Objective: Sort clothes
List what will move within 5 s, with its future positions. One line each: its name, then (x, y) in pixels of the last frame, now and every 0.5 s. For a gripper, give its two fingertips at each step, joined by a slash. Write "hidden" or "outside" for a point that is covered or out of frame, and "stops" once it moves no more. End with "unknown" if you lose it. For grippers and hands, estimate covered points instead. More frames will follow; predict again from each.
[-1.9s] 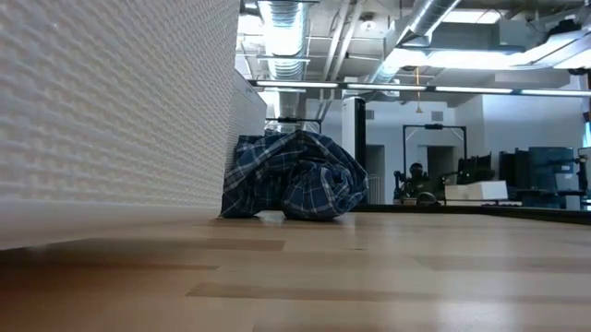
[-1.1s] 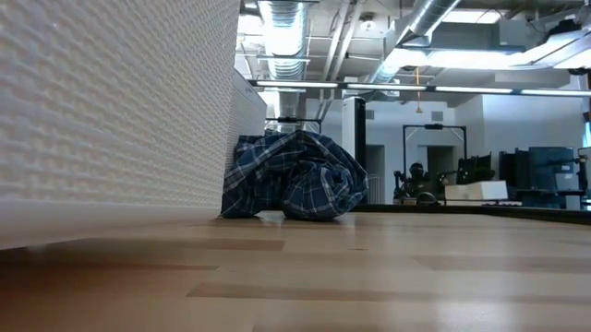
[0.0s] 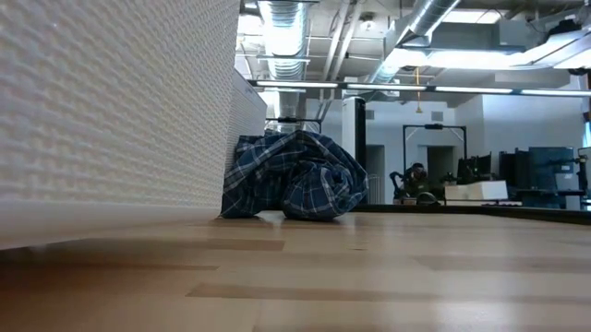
robot's right gripper: outside outside outside outside outside (534, 7)/(488, 35) (410, 70)/(404, 65) (372, 104)/(376, 91) (353, 109)/(357, 103) (337, 107)/(338, 111) (319, 103)/(326, 106)

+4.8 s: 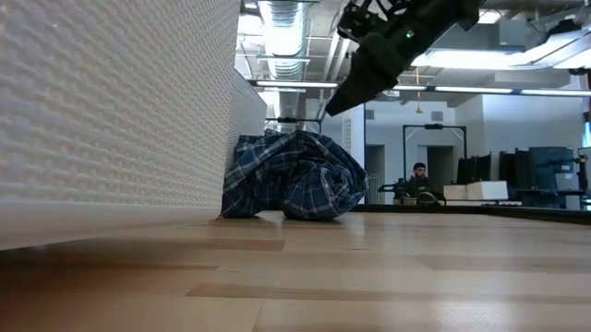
blue plaid garment: (295, 176) (295, 179) (295, 183) (296, 185) (301, 164) (311, 107) (327, 29) (315, 7) (310, 4) (314, 4) (319, 5)
robot's right gripper: (327, 109)/(331, 112) (309, 131)/(318, 130) (306, 199)/(314, 187) (318, 204)/(328, 196) (325, 201)/(325, 200) (330, 89)/(330, 89) outside outside outside outside outside

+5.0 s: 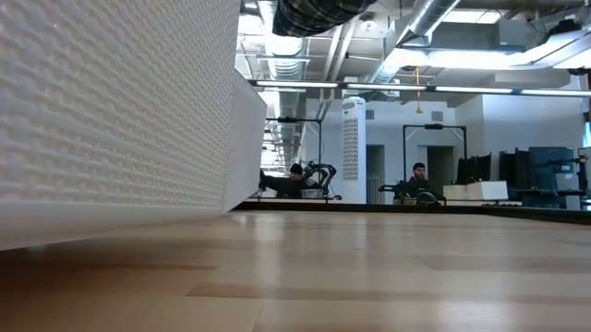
blue plaid garment: (319, 5) (308, 3) (297, 1) hidden hidden hidden hidden hidden hidden hidden hidden
robot's left gripper: outside outside outside (204, 7)/(205, 12) (201, 62)/(201, 66) (203, 101)/(203, 104) (199, 126)/(198, 130) (199, 113)/(198, 120) (189, 84)/(190, 87) (194, 108)/(196, 107) (200, 104)/(202, 100)

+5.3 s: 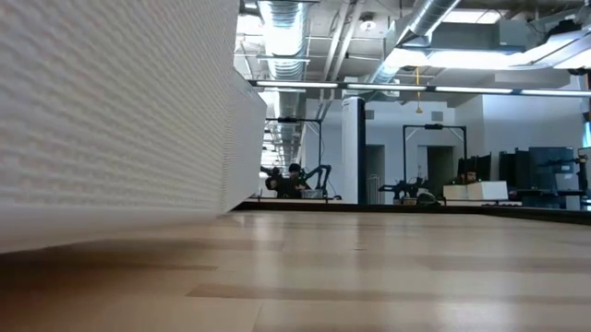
robot's left gripper: (203, 71)/(207, 65) (195, 59)/(197, 50) outside outside outside outside outside outside outside outside outside

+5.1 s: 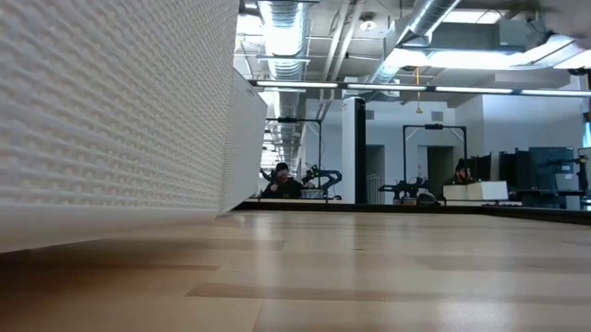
light grey garment: (573, 13) (523, 13) (453, 7) (422, 5) (421, 6) (415, 9) (353, 15) (246, 20) hidden hidden hidden

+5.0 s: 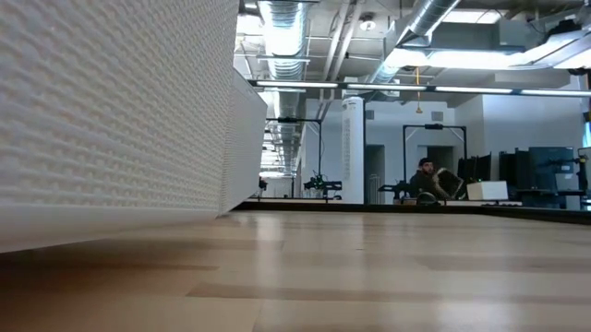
robot's left gripper: outside outside outside outside outside outside outside (128, 11)/outside (131, 2)/outside outside outside
robot's right gripper: outside outside (395, 9)/(379, 25) (379, 26)/(364, 43) (381, 17)/(365, 34) outside outside outside/(480, 3) (519, 5)/(503, 22) (549, 21)/(528, 37) (582, 12)/(553, 35)

